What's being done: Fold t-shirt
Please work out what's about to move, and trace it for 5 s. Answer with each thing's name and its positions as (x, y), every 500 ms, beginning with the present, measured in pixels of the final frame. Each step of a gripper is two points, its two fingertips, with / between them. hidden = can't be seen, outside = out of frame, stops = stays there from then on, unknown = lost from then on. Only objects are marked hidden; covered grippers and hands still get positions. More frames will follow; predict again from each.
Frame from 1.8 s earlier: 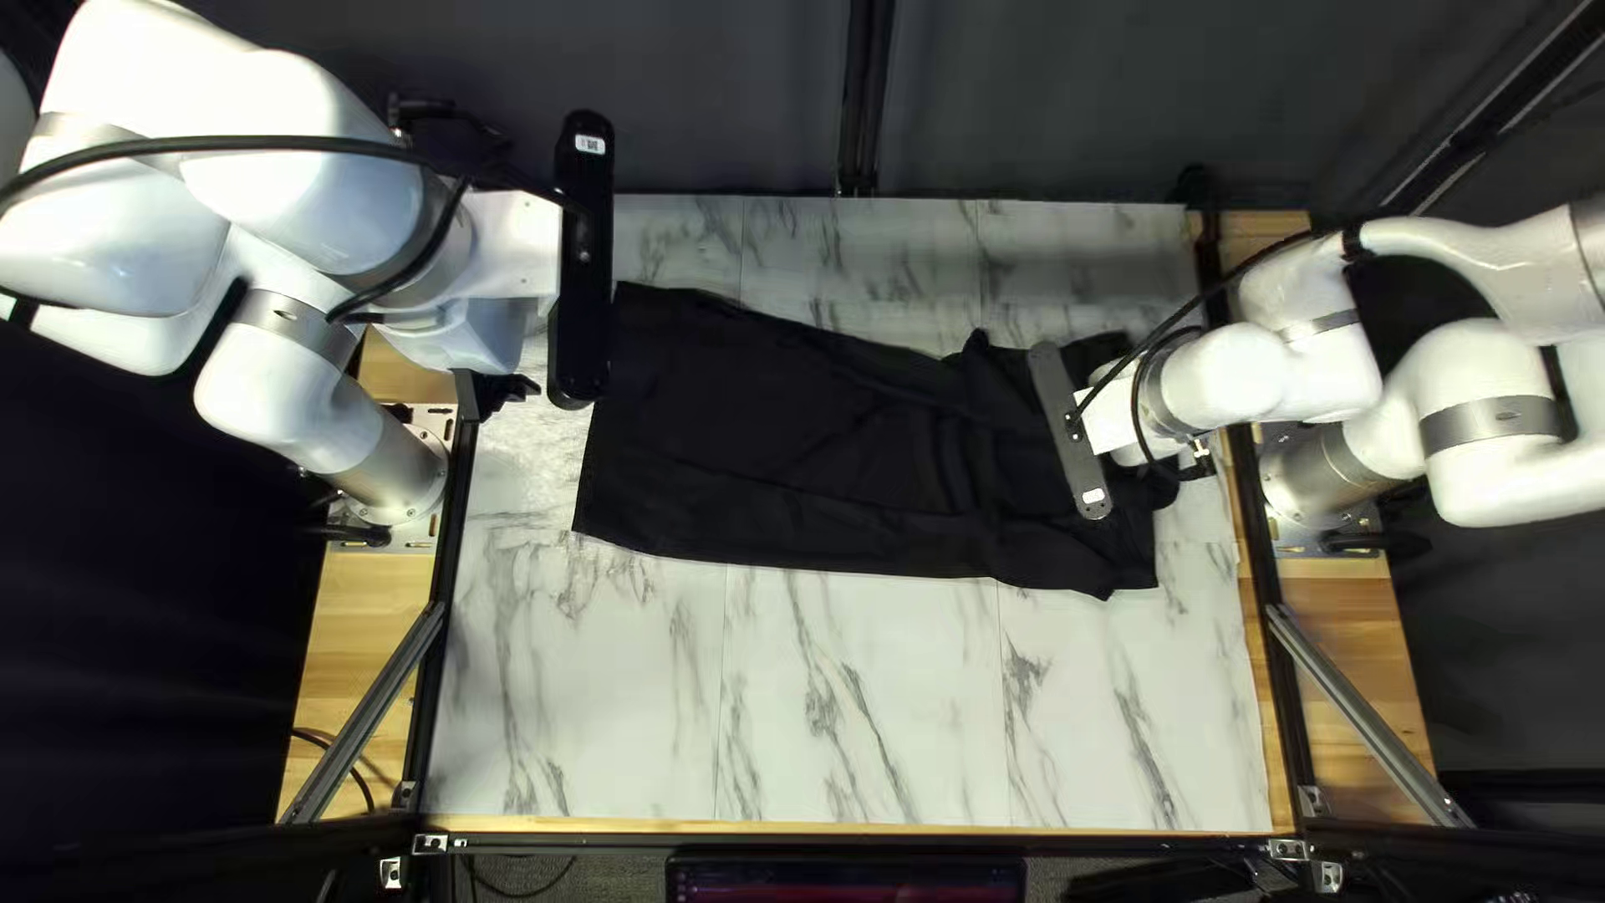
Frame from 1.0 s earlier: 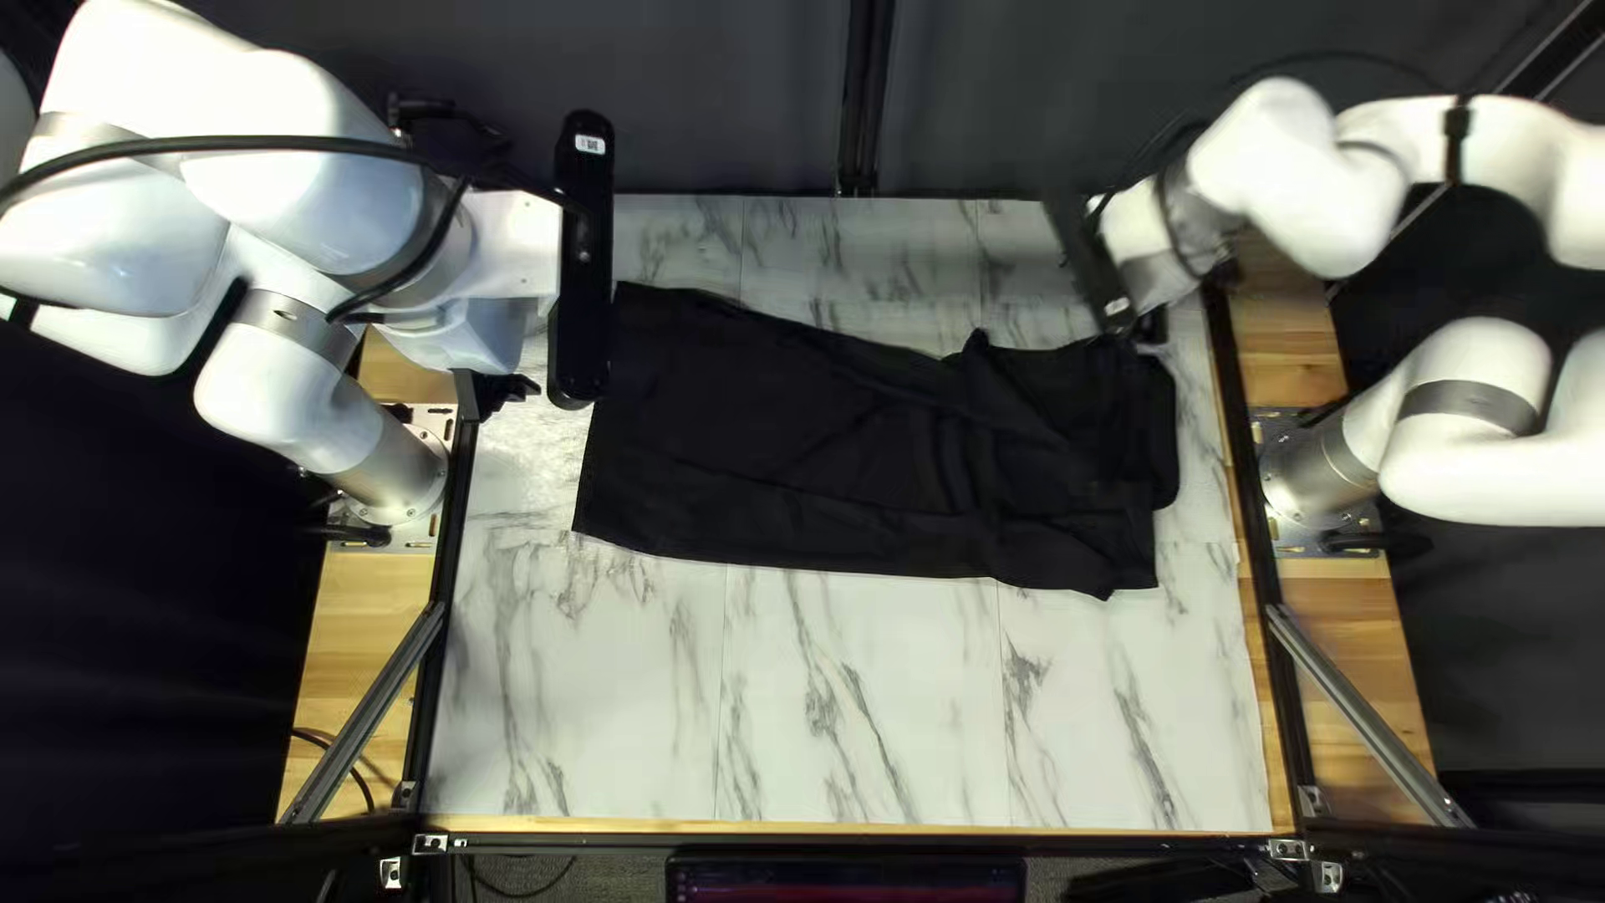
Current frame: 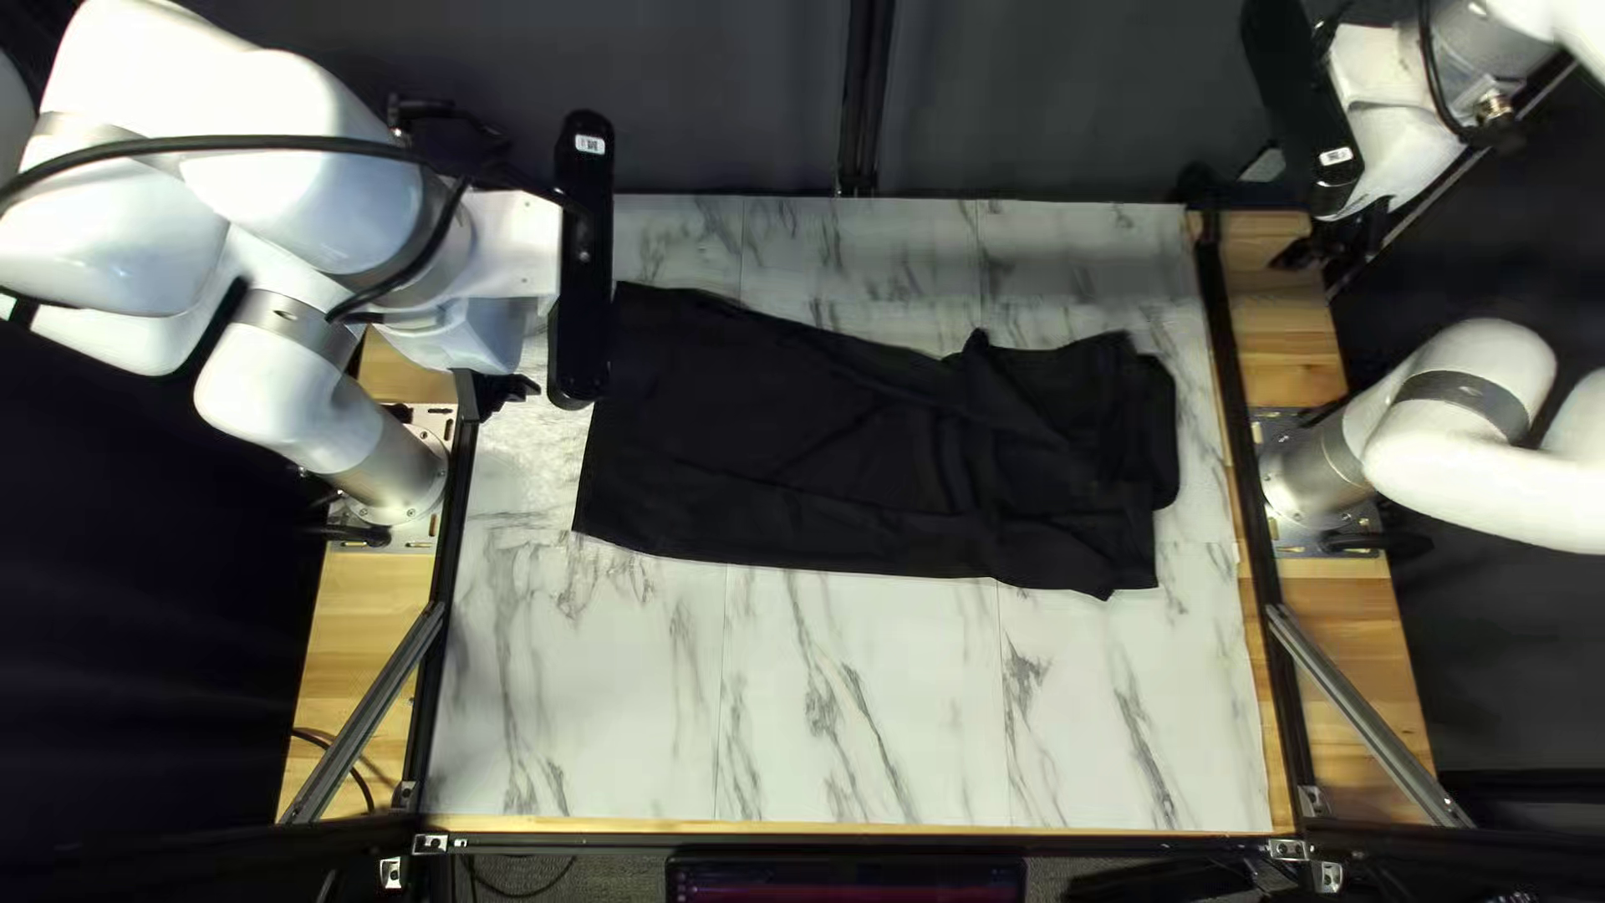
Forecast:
left gripper: (479, 419)/(534, 389) (479, 419)/(534, 389) (609, 403)/(664, 391) (675, 348)/(735, 346) (696, 336)/(739, 335) (712, 330)/(733, 330) (731, 376)/(741, 376) (729, 443)/(739, 443) (696, 474)/(706, 474) (655, 482)/(687, 477) (624, 471)/(682, 461)

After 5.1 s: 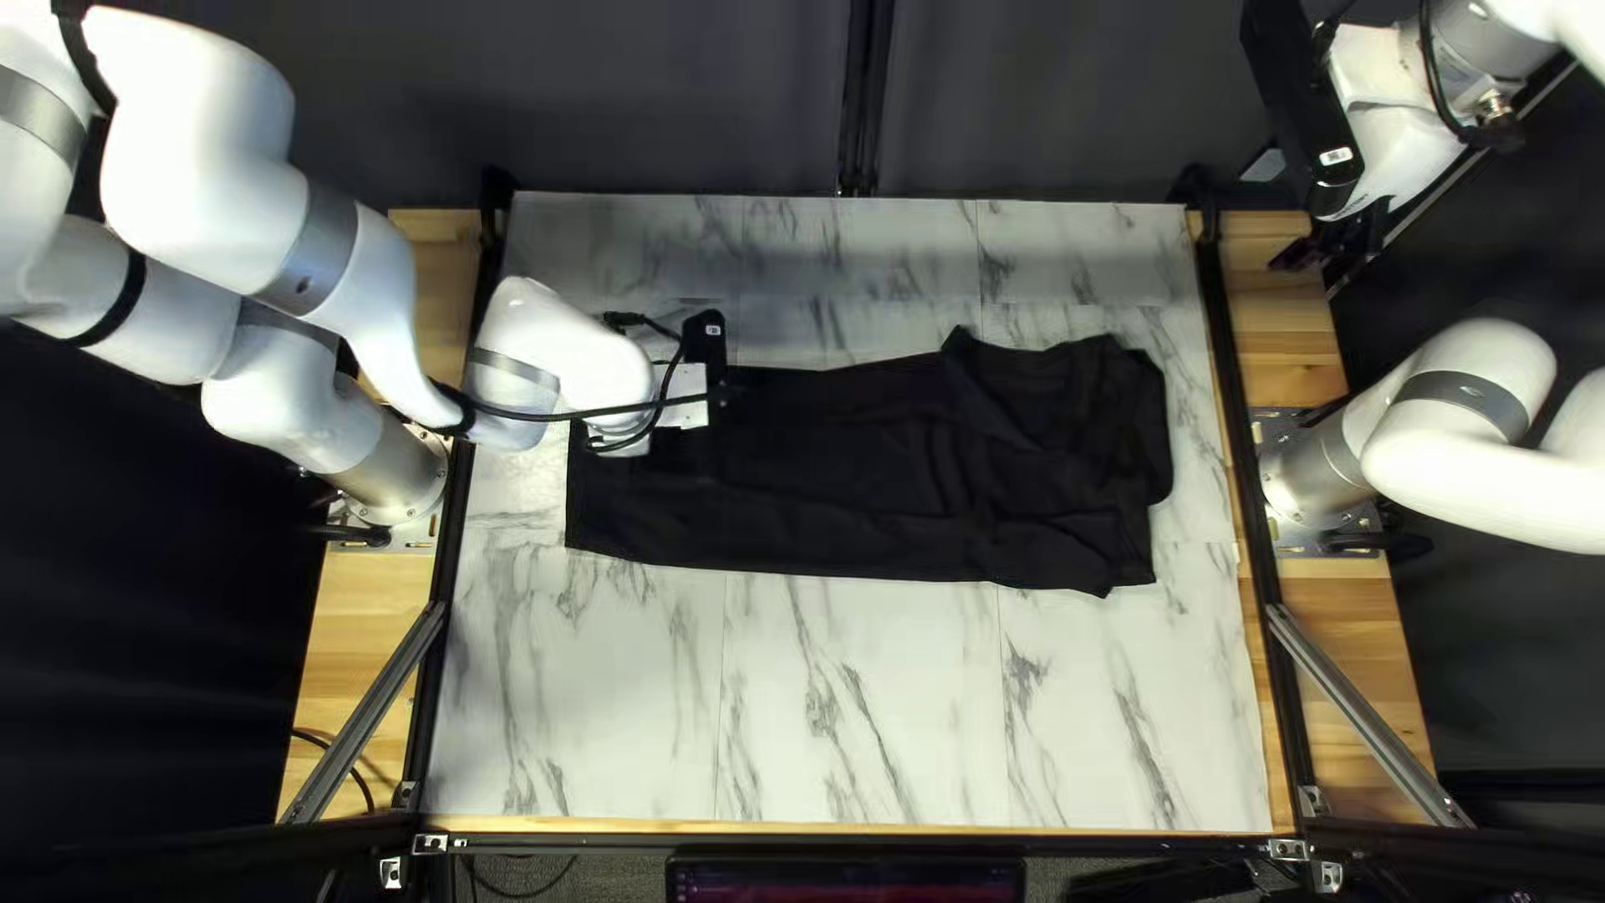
left gripper: (619, 464)/(680, 454) (629, 452)/(687, 442) (634, 442)/(687, 432) (645, 417)/(683, 408) (654, 419)/(678, 414) (652, 452)/(690, 445) (678, 477)/(726, 466) (712, 455)/(747, 445) (729, 418)/(749, 413) (734, 415)/(754, 410) (738, 409)/(760, 404)

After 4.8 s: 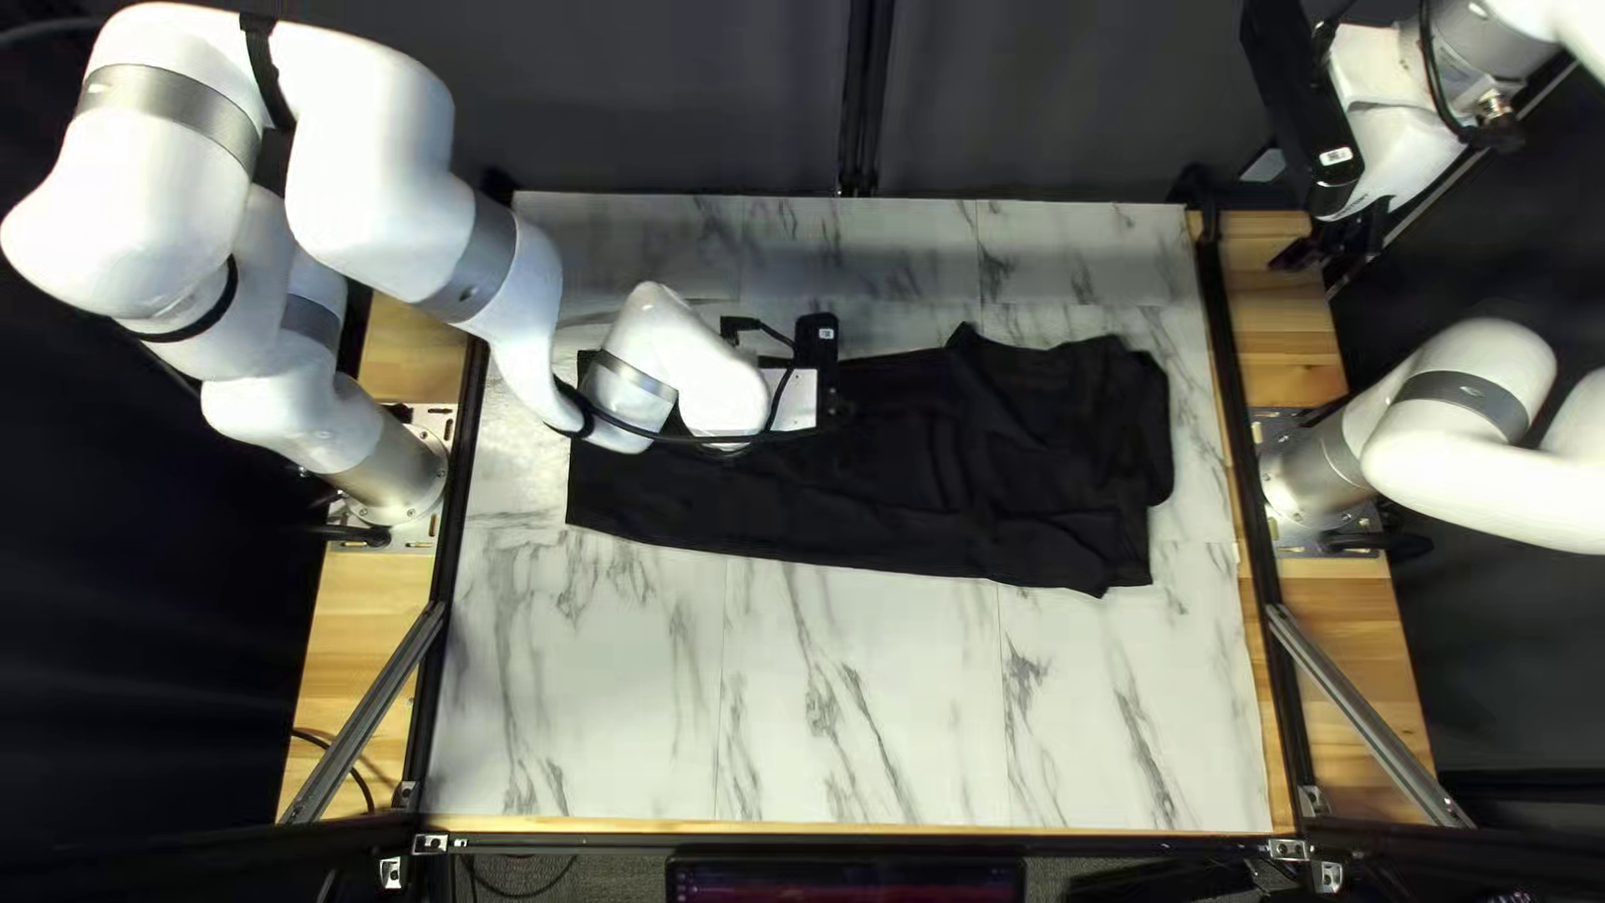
left gripper: (737, 414)/(757, 409) (739, 401)/(763, 396) (741, 388)/(769, 383) (742, 379)/(776, 375) (732, 382)/(776, 379) (738, 381)/(778, 377) (750, 378)/(784, 372) (746, 383)/(787, 376) (699, 387)/(756, 382) (685, 374)/(745, 369) (684, 385)/(745, 379)

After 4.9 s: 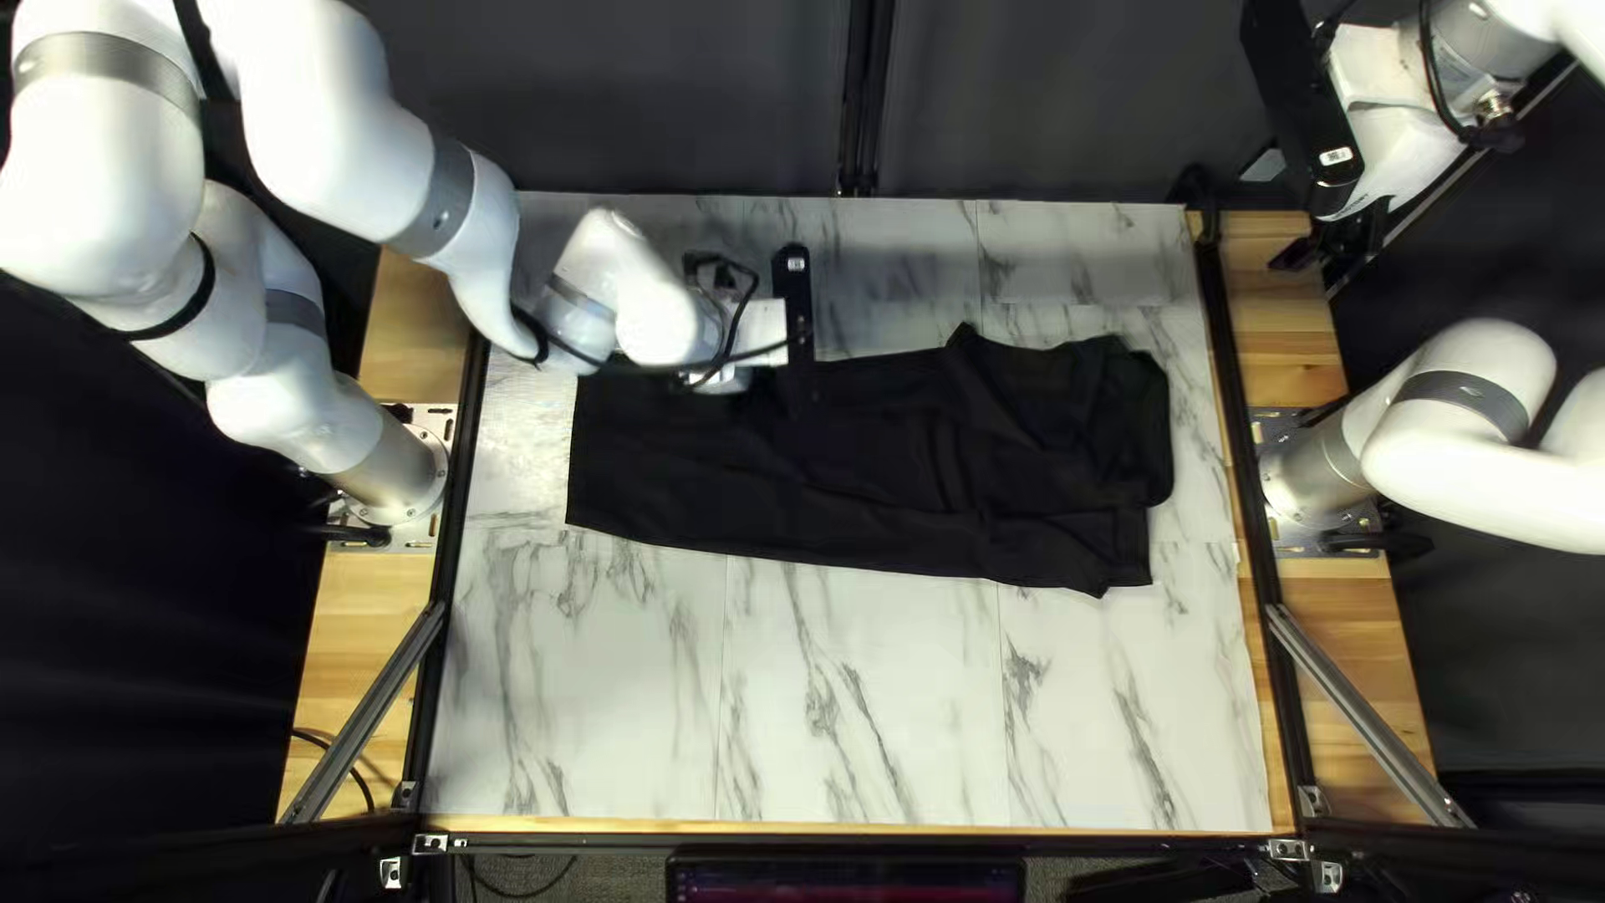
left gripper: (692, 384)/(752, 379) (659, 388)/(721, 381) (619, 384)/(683, 377) (542, 339)/(612, 331) (466, 299)/(543, 292) stops
right gripper: (1271, 263)/(1329, 281) (1271, 263)/(1329, 281) (1271, 263)/(1329, 281) (1271, 263)/(1329, 281) (1271, 263)/(1329, 281) (1271, 263)/(1329, 281) (1225, 289)/(1285, 299) (1039, 404)/(1093, 412) (952, 430)/(1001, 436) (945, 414)/(971, 417) (957, 418)/(971, 420)

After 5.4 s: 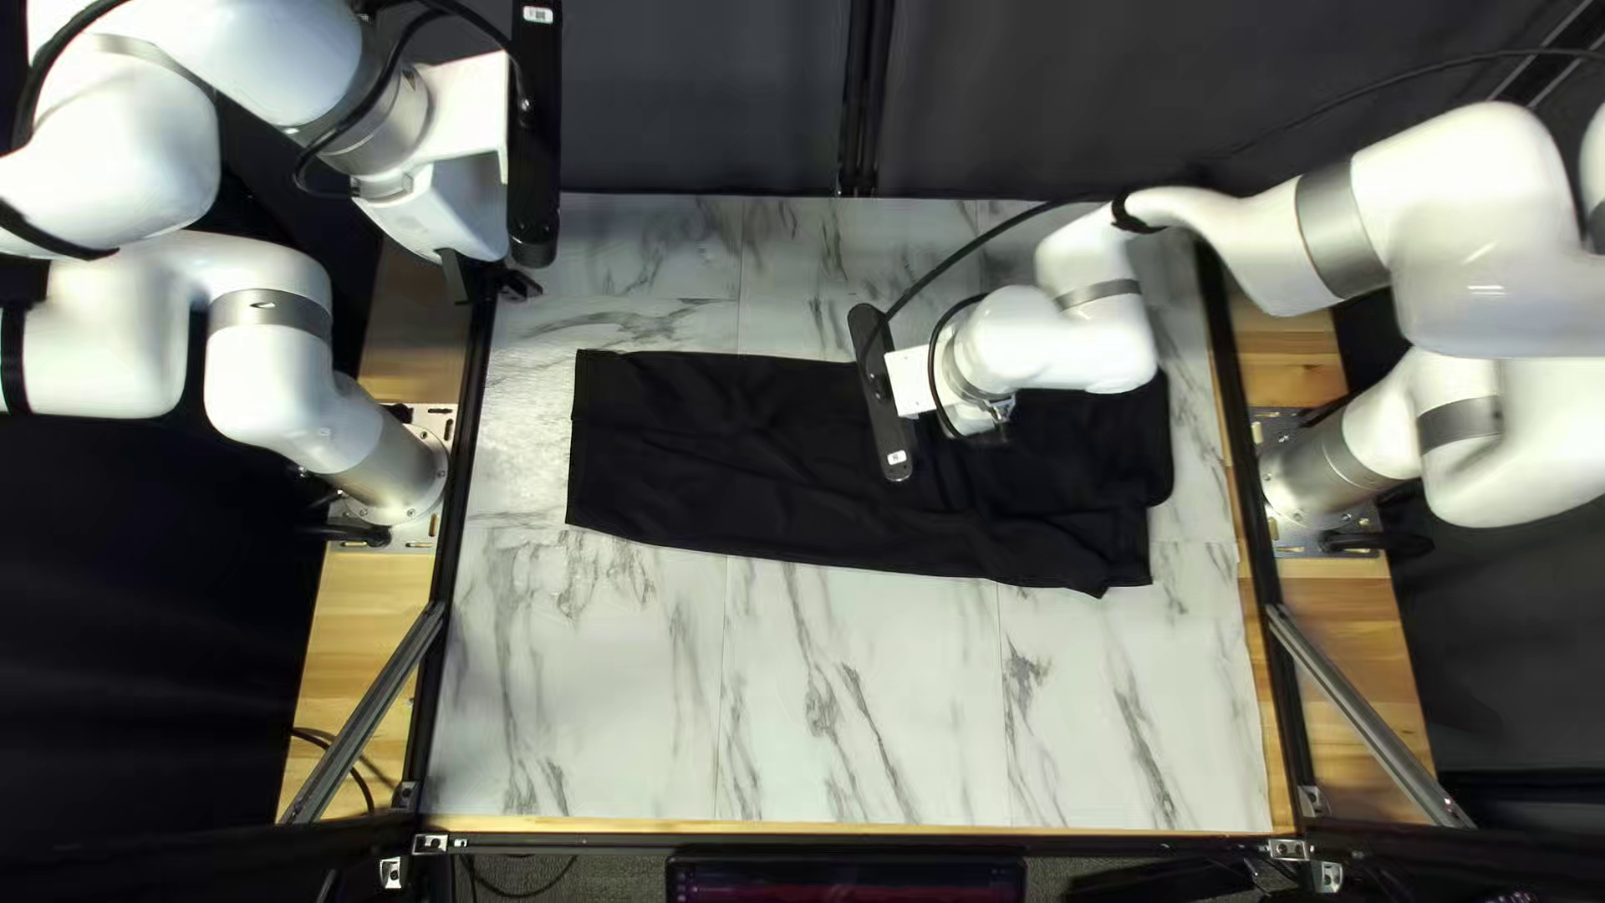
right gripper: (966, 426)/(976, 429) (975, 444)/(994, 446) (984, 444)/(1025, 448) (1044, 438)/(1091, 443) (1074, 411)/(1120, 416) (1094, 378)/(1138, 385) (1109, 354)/(1150, 361) (1114, 354)/(1147, 360) (1119, 354)/(1144, 359) (1082, 369)/(1112, 373) (1046, 383)/(1081, 387)

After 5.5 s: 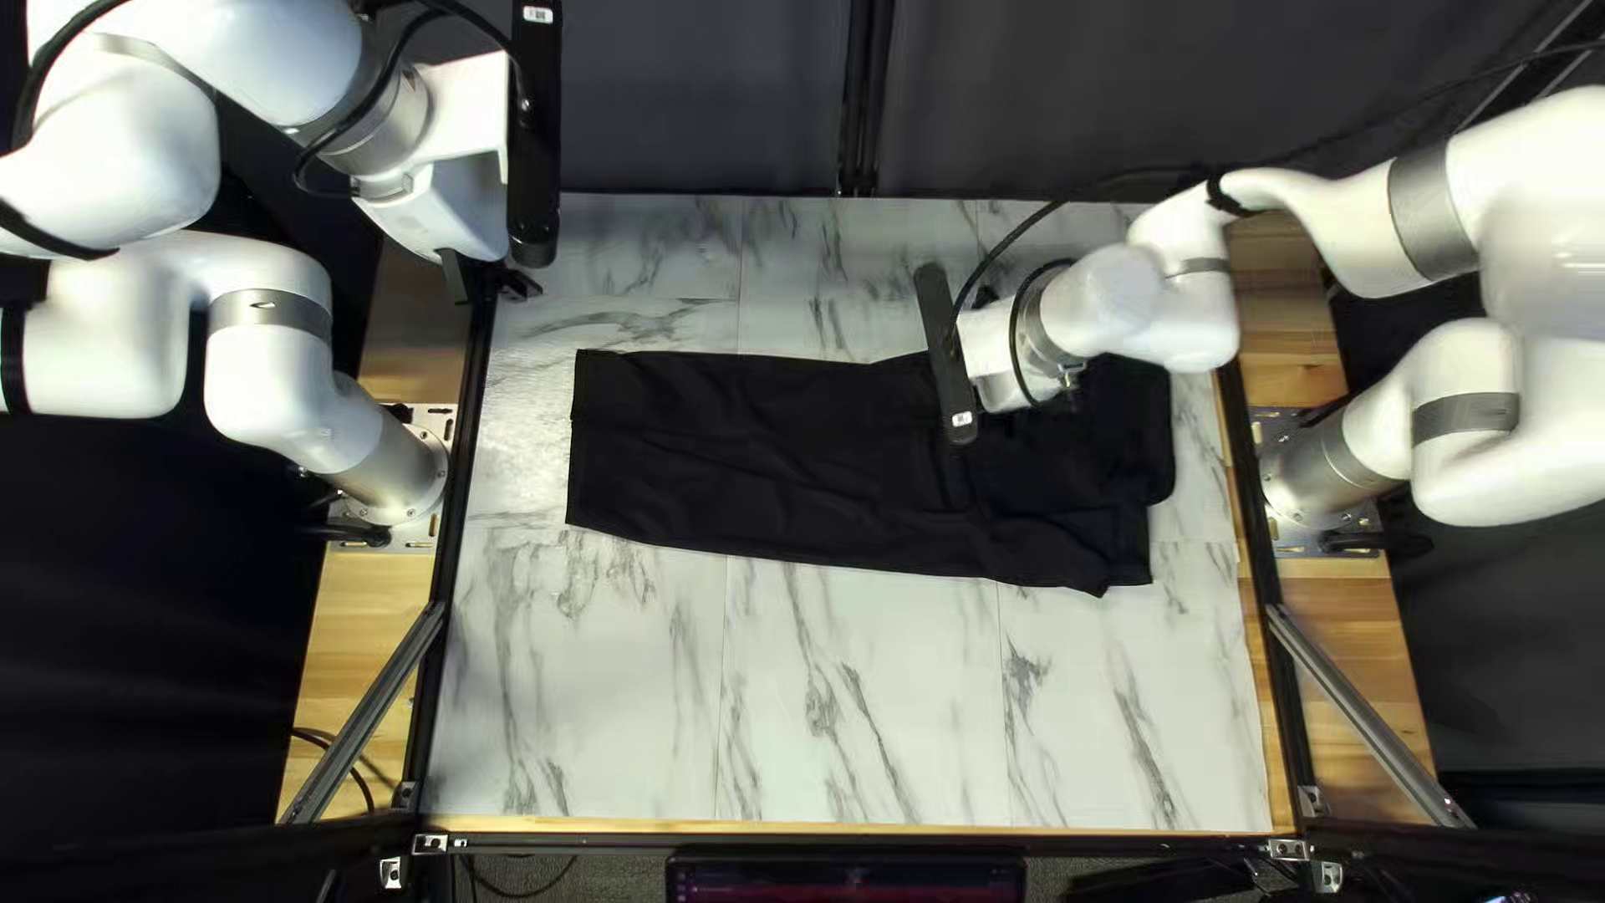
right gripper: (1008, 399)/(1048, 401) (999, 382)/(1024, 382) (1007, 411)/(1028, 411) (994, 387)/(1031, 387) (987, 384)/(1022, 386) (980, 382)/(1013, 386) (968, 395)/(1000, 400) (1003, 400)/(1043, 405) (1057, 407)/(1104, 412) (1075, 452)/(1123, 457) (1071, 457)/(1119, 462)

